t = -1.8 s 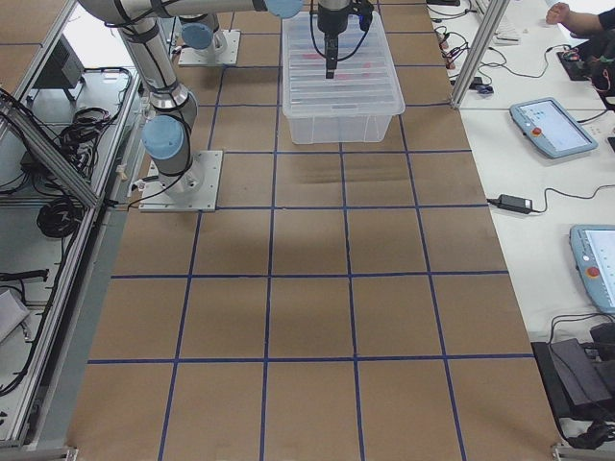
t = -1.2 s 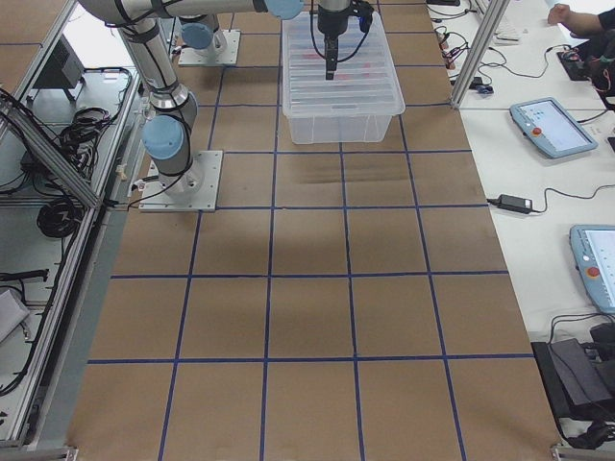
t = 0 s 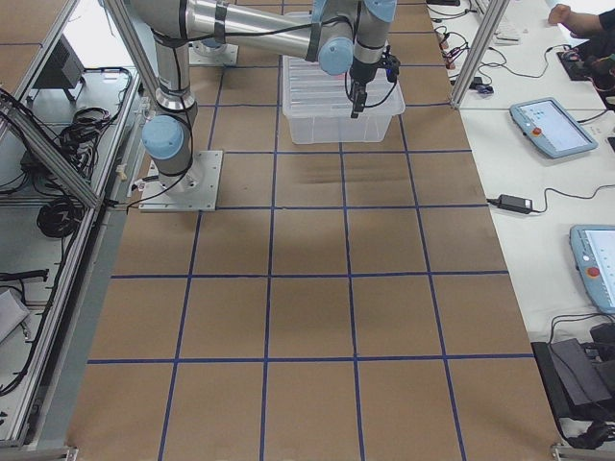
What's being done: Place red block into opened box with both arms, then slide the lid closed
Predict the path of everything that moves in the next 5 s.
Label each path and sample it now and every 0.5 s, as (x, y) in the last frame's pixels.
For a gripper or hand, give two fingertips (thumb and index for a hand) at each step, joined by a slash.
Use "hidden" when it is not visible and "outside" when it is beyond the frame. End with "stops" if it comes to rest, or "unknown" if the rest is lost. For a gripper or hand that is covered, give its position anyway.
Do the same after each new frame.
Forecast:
clear plastic lid: (339, 61) (339, 61) (339, 62) (339, 63) (340, 69) (342, 77) (343, 85) (343, 89) (343, 93) (344, 97) (344, 100)
red block: hidden hidden hidden hidden hidden hidden hidden (338, 2) (338, 6) (338, 11) (338, 14)
robot's left gripper: outside outside/(329, 2) (336, 12)/(328, 17) (333, 20)/(325, 25) (334, 27)/(326, 32) (334, 30)/(327, 35) (333, 29)/(330, 32) (338, 4)/(335, 6) outside (336, 1)/(336, 6) (336, 21)/(336, 25)
robot's right gripper: (352, 95)/(353, 114) (356, 106)/(357, 125) (357, 111)/(358, 130) (357, 113)/(358, 132) (358, 116)/(359, 135) (361, 121)/(362, 141) (366, 133)/(366, 155) (369, 140)/(370, 161) (370, 146)/(371, 169) (370, 154)/(372, 176) (370, 155)/(373, 178)

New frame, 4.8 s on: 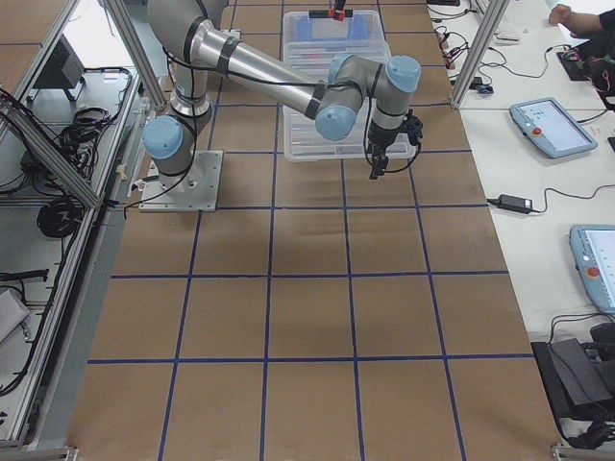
robot's left gripper: (336, 14)/(336, 18) (336, 30)/(337, 34) (336, 38)/(336, 43) (336, 46)/(336, 50) (332, 48)/(333, 53) (334, 47)/(335, 54) (340, 31)/(342, 43) (342, 12)/(343, 24) outside outside outside
robot's right gripper: (370, 155)/(373, 178) (370, 151)/(374, 173) (366, 135)/(368, 158) (365, 129)/(366, 152) (363, 129)/(365, 152) (363, 130)/(364, 152) (360, 129)/(362, 152) (360, 133)/(361, 156) (360, 142)/(362, 165) (364, 161)/(367, 184) (357, 166)/(360, 189)

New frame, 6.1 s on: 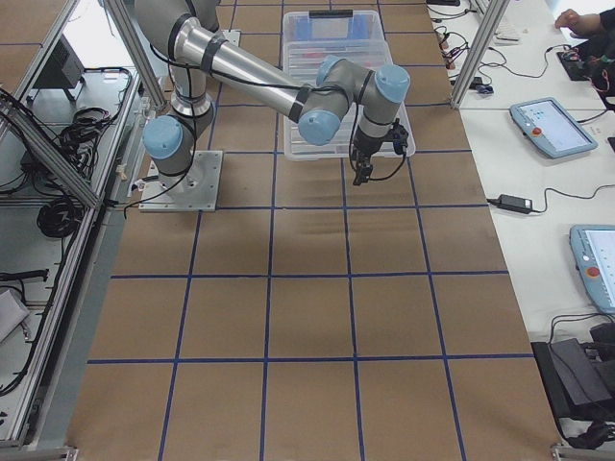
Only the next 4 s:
clear plastic lid: (344, 100) (343, 89) (342, 79) (340, 68) (339, 61) stops
human hand: (559, 18)/(555, 25) (554, 12)/(547, 10) (551, 8)/(542, 0) (551, 8)/(544, 1) (552, 8)/(545, 2) (553, 8)/(547, 3) (553, 10)/(548, 7) (553, 12)/(548, 15) (553, 13)/(549, 22)
robot's right gripper: (354, 161)/(357, 185) (354, 153)/(356, 176) (353, 141)/(354, 162) (353, 125)/(352, 145) (352, 115)/(351, 134) (356, 111)/(355, 130) (352, 85)/(350, 104) (340, 66)/(338, 85) (334, 65)/(331, 84)

